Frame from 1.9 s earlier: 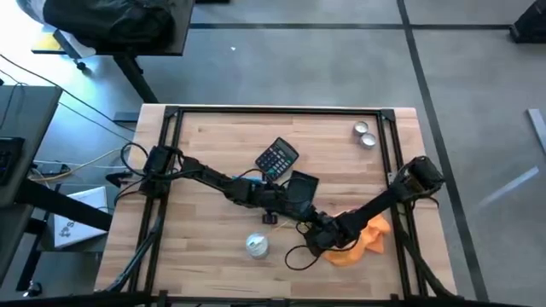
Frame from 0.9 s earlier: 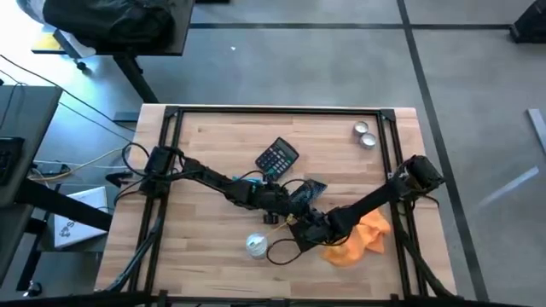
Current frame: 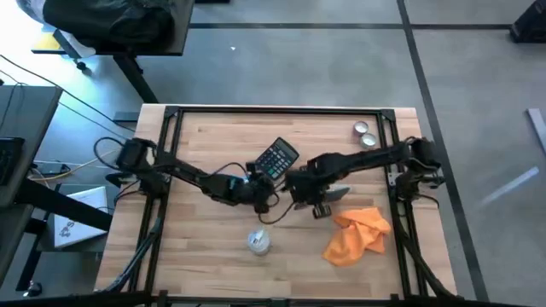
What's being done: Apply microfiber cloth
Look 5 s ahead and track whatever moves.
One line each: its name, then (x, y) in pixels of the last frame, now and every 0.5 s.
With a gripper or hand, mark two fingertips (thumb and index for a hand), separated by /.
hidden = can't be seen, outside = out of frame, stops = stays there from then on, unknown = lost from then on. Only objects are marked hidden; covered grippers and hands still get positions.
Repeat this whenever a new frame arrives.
orange microfiber cloth: (357, 236) (357, 236) (357, 236) (357, 236) (357, 236) (356, 237) (354, 237) (347, 215) (345, 190) (326, 198) (343, 206)
left gripper: (278, 185)/(276, 197) (269, 181)/(267, 188) (266, 180)/(265, 186) (267, 180)/(266, 186) (266, 178)/(267, 185) (268, 179)/(269, 187) (269, 180)/(270, 188) (269, 180)/(270, 188) (278, 185)/(279, 193) (300, 187)/(301, 194) (308, 186)/(307, 192)
right gripper: (317, 193)/(322, 191) (314, 194)/(319, 193) (312, 192)/(318, 192) (311, 192)/(318, 189) (311, 192)/(318, 187) (331, 213)/(342, 208) (348, 229)/(356, 228) (344, 211)/(349, 209) (342, 188)/(346, 186) (325, 192)/(327, 189) (337, 198)/(339, 195)

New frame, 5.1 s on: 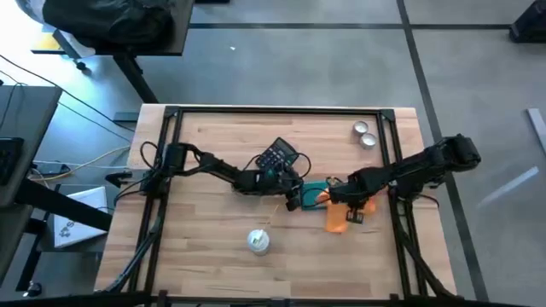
orange microfiber cloth: (348, 207) (322, 192) (321, 182) (343, 177) (327, 182) (322, 187) (319, 191) (317, 194) (316, 197) (347, 213) (328, 207)
left gripper: (309, 185)/(308, 192) (310, 184)/(309, 191) (309, 184)/(308, 191) (309, 184)/(308, 191) (309, 184)/(308, 191) (309, 184)/(308, 191) (309, 184)/(308, 191) (308, 184)/(307, 191) (307, 183)/(306, 190) (307, 183)/(306, 190) (311, 191)/(310, 203)
right gripper: (341, 200)/(343, 196) (321, 191)/(322, 188) (314, 187)/(316, 183) (334, 182)/(335, 179) (323, 185)/(325, 182) (320, 188)/(322, 185) (319, 191)/(320, 187) (317, 193)/(319, 189) (316, 194)/(317, 191) (337, 206)/(339, 203) (324, 200)/(326, 197)

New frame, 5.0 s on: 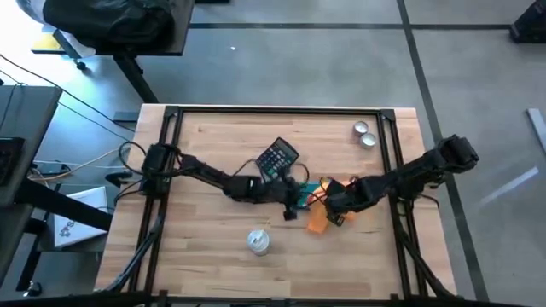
teal notebook: (320, 195) (316, 198) (316, 199) (316, 199) (314, 199) (313, 199) (312, 197) (312, 190) (313, 183) (316, 180) (319, 178)
orange microfiber cloth: (328, 207) (322, 168) (301, 173) (300, 172) (298, 174) (296, 175) (294, 174) (294, 167) (294, 159) (302, 157) (312, 155)
left gripper: (311, 191)/(310, 203) (314, 203)/(313, 210) (312, 202)/(311, 209) (310, 201)/(310, 209) (310, 205)/(309, 213) (309, 209)/(307, 216) (308, 209)/(306, 217) (307, 196)/(306, 203) (306, 183)/(306, 190) (308, 181)/(309, 187) (311, 181)/(312, 186)
right gripper: (324, 200)/(326, 197) (321, 174)/(322, 170) (300, 179)/(301, 176) (298, 178)/(298, 174) (297, 179)/(298, 176) (296, 181)/(297, 177) (296, 180)/(297, 177) (296, 173)/(297, 170) (296, 166)/(297, 163) (305, 162)/(306, 159) (317, 159)/(318, 156)

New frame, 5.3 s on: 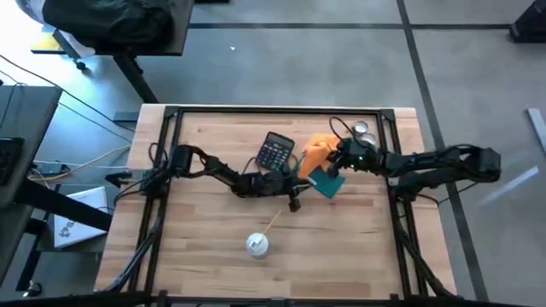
teal notebook: (321, 177) (320, 176) (320, 177) (319, 179) (320, 181) (320, 182) (319, 183) (318, 185) stops
orange microfiber cloth: (318, 154) (310, 152) (305, 150) (309, 148) (309, 149) (315, 150) (319, 148) (315, 150) stops
right gripper: (324, 158)/(325, 154) (314, 156)/(314, 152) (306, 155)/(307, 152) (307, 154)/(308, 151) (307, 156)/(308, 153) (315, 157)/(315, 153) (321, 155)/(322, 152) (315, 157)/(316, 154) (312, 159)/(313, 155) stops

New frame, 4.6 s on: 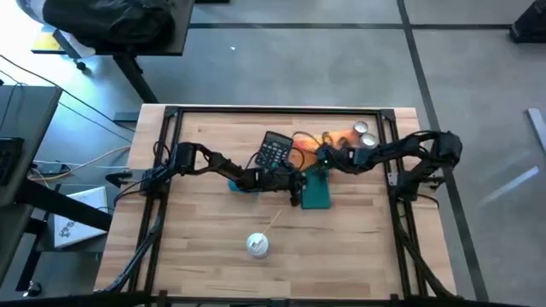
teal notebook: (316, 187) (315, 187) (314, 188) (313, 194) (315, 198) (338, 219) (359, 247) (372, 263) stops
orange microfiber cloth: (318, 149) (313, 153) (314, 153) (311, 164) (303, 176) (325, 194) (341, 215) (354, 221) (362, 204) (365, 194) (362, 194)
left gripper: (307, 179)/(307, 185) (307, 179)/(307, 185) (307, 179)/(307, 185) (304, 177)/(302, 185) (273, 173)/(270, 179) (261, 185)/(262, 190) (262, 182)/(262, 187) (261, 181)/(261, 186) (258, 182)/(258, 186) (256, 184)/(255, 190) (254, 188)/(254, 197)
right gripper: (315, 159)/(316, 155) (311, 160)/(311, 157) (311, 161)/(311, 158) (312, 169)/(313, 166) (305, 180)/(306, 177) (326, 199)/(328, 196) (343, 220)/(346, 217) (355, 224)/(358, 222) (360, 205)/(363, 202) (362, 192)/(365, 189) (359, 190)/(364, 187)

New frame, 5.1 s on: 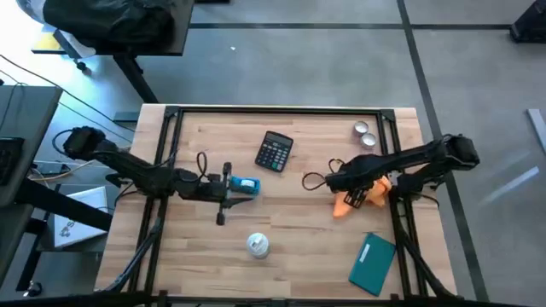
small white jar: (258, 246) (258, 246) (258, 246) (258, 246) (260, 244) (266, 241) (266, 240) (265, 236) (263, 229) (267, 205) (274, 177)
left gripper: (254, 188)/(253, 199) (235, 221)/(234, 227) (231, 246)/(230, 252) (241, 245)/(241, 251) (252, 240)/(251, 247) (264, 229)/(259, 237) (264, 226)/(259, 235) (263, 221)/(257, 230) (251, 217)/(250, 222) (243, 214)/(244, 219) (240, 213)/(241, 218)
right gripper: (358, 189)/(363, 187) (314, 215)/(321, 203) (294, 256)/(295, 235) (282, 254)/(283, 230) (273, 253)/(275, 228) (270, 253)/(274, 229) (265, 253)/(273, 228) (260, 249)/(271, 226) (258, 241)/(270, 220) (262, 217)/(276, 199) (267, 189)/(284, 174)
passerby's hand: outside outside outside outside outside outside (514, 55)/(506, 59) (533, 133)/(525, 132) outside outside outside

